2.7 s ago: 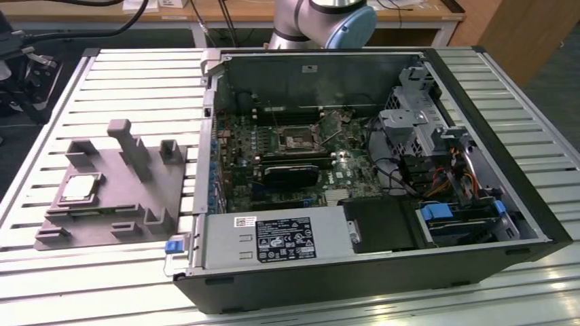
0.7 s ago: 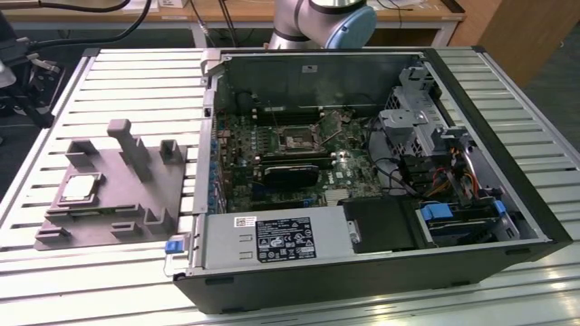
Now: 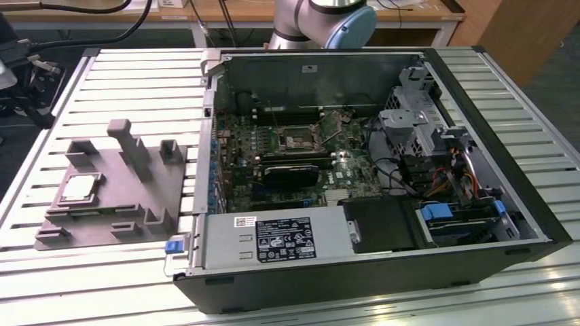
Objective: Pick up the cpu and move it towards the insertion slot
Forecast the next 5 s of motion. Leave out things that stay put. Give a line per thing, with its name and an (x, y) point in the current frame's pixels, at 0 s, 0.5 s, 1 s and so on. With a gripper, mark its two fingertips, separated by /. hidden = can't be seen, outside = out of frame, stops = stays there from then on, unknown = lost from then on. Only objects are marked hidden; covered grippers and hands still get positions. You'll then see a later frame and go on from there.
gripper: (49, 126)/(49, 126) (50, 127)/(49, 127) (50, 127)/(50, 127) (51, 128)/(51, 128) (52, 129)/(51, 129) (52, 130)/(52, 130) (53, 131)/(53, 131) (54, 132)/(54, 132) (55, 133)/(54, 133) stops

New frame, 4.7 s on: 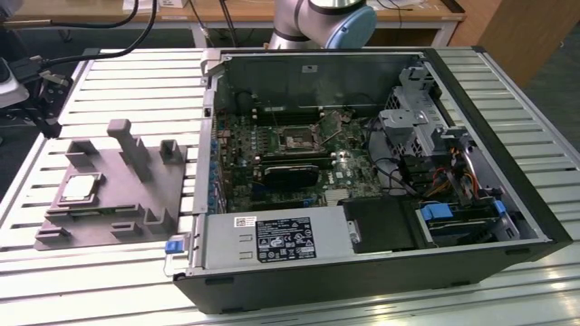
gripper: (56, 135)/(56, 135) (58, 137)/(58, 137) (60, 139)/(60, 139) (60, 141)/(60, 141) (60, 143)/(60, 143) (60, 145)/(60, 145) (61, 147)/(60, 147) (70, 149)/(54, 150) (78, 151)/(50, 152) (83, 154)/(49, 156) (84, 158)/(51, 160)

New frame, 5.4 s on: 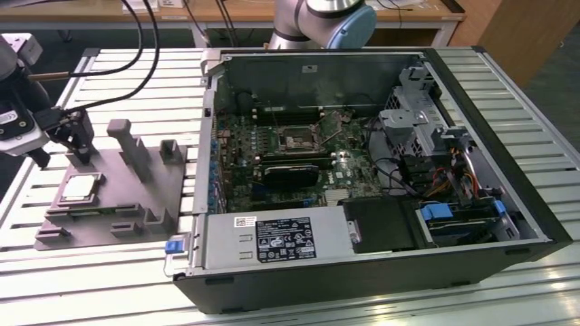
gripper: (85, 162)/(51, 164) (88, 165)/(51, 168) (91, 169)/(50, 171) (93, 173)/(52, 175) (94, 176)/(54, 179) (96, 179)/(57, 182) (98, 182)/(59, 185) (99, 185)/(61, 188) (100, 187)/(62, 190) stops

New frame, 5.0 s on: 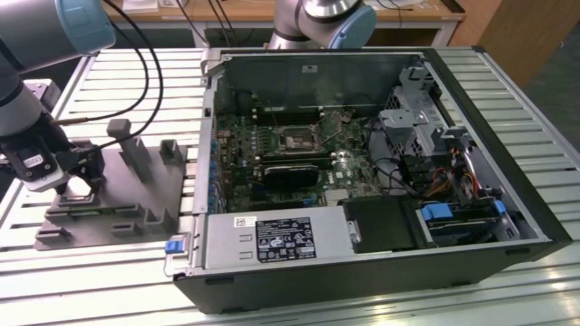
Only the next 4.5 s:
silver square CPU: (79, 187) (79, 187) (77, 185) (75, 182) (75, 181) (73, 180) (72, 178) (71, 177) (69, 175) (67, 173)
gripper: (98, 188)/(65, 190) (96, 189)/(68, 191) (95, 188)/(68, 190) (92, 185)/(65, 187) (92, 184)/(64, 186) (90, 182)/(63, 184) (89, 181)/(62, 183) (88, 180)/(60, 182) stops

